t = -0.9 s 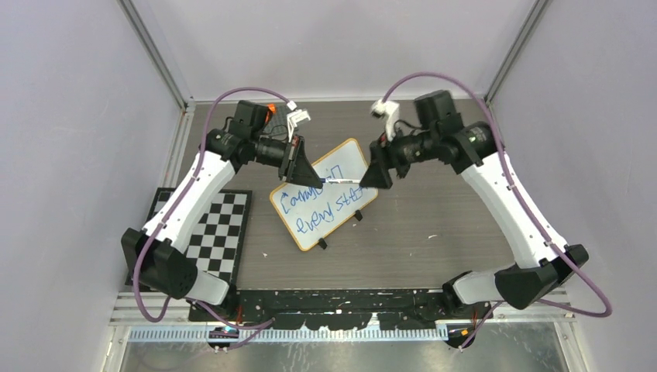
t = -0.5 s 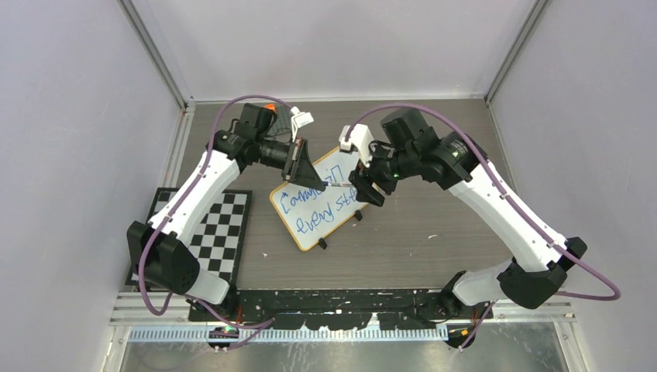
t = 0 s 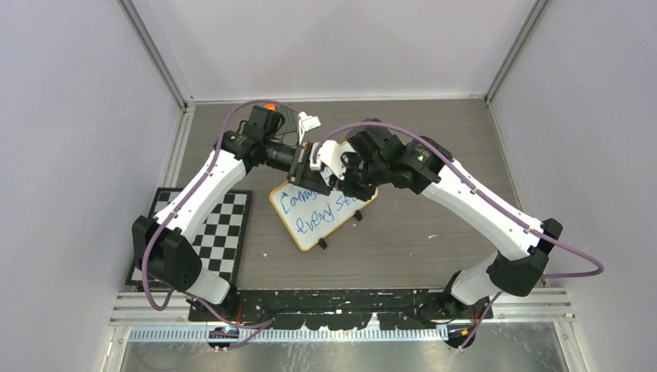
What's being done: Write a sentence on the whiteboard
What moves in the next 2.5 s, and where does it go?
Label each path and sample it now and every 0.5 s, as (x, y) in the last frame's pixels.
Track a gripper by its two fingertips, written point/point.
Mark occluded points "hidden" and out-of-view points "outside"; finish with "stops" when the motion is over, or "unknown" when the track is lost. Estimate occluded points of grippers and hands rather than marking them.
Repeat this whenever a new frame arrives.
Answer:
white marker with blue cap: (347, 188) (365, 171) (427, 164) (430, 191) stops
robot's left gripper: (330, 192)/(330, 192) (308, 171)/(318, 172) (243, 144)/(265, 142) (235, 168)/(260, 167) (235, 175)/(260, 174) (227, 170)/(250, 167)
robot's right gripper: (346, 193)/(348, 185) (367, 173)/(368, 171) (429, 173)/(431, 173) (429, 194)/(431, 194) (423, 194)/(432, 194) (424, 165)/(446, 166)

